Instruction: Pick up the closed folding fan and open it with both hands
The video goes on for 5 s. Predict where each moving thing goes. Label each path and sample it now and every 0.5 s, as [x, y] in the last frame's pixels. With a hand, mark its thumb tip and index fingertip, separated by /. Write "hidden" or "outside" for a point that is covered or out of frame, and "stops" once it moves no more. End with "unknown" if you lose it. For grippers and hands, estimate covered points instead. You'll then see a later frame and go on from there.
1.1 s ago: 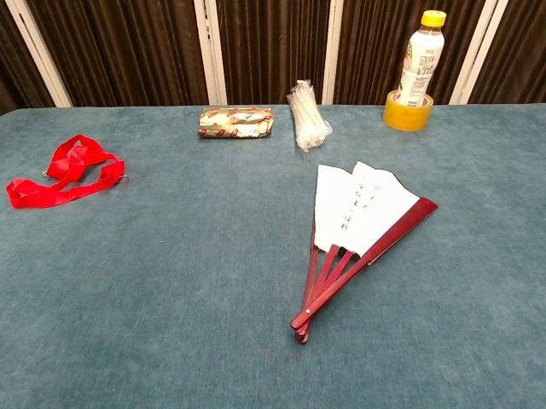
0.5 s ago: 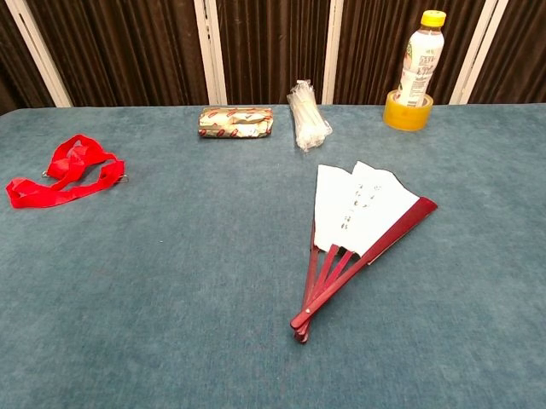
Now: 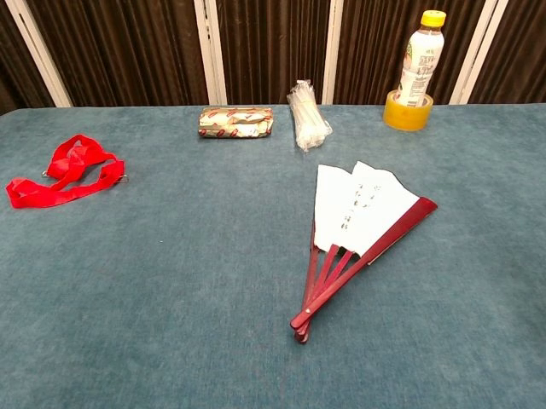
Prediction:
red and white folding fan: [357, 228] [357, 228] [357, 228] [357, 228] [357, 228] [358, 231] [358, 218] [360, 162] [348, 106] [315, 86] [295, 81]
left robot hand: outside outside outside outside outside outside outside outside outside [84, 101]/[122, 16] [121, 108]/[158, 38]
right robot hand: outside [462, 287]/[434, 225] [405, 286]/[388, 236] [383, 287]/[370, 245] [365, 293]/[356, 254] [354, 291]/[353, 267] [352, 248]/[360, 238] [346, 139]/[356, 125] [322, 32]/[336, 25] [286, 0]/[304, 0] outside

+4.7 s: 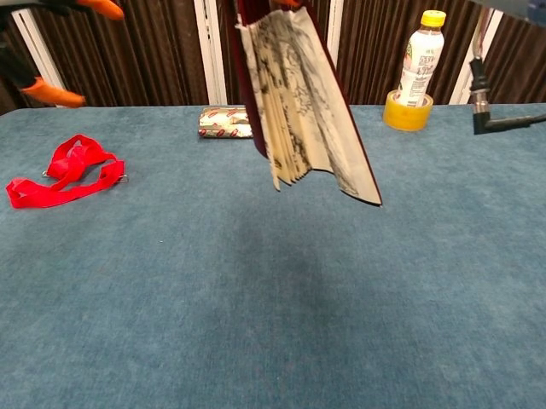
red and white folding fan: [297, 85] [293, 77] [290, 71] [289, 73] [300, 51] [322, 50] [344, 81] [367, 108] [414, 165] [456, 220] [452, 260]
left robot hand: [84, 101]/[122, 16] [155, 113]/[189, 57] [215, 126]/[242, 90] [232, 129]/[246, 103] [177, 104]/[179, 85] [127, 82]/[119, 64] [124, 82]/[110, 66] [133, 103]/[118, 90] [111, 134]/[95, 124] [64, 172]/[85, 132] [0, 170]/[45, 78]
right robot hand: [270, 0]/[288, 0] outside outside outside outside [415, 13]/[441, 5] [451, 45]/[480, 31] [478, 83]/[506, 66] [517, 146]/[529, 131] [544, 214]/[544, 197] [544, 268]/[544, 219]

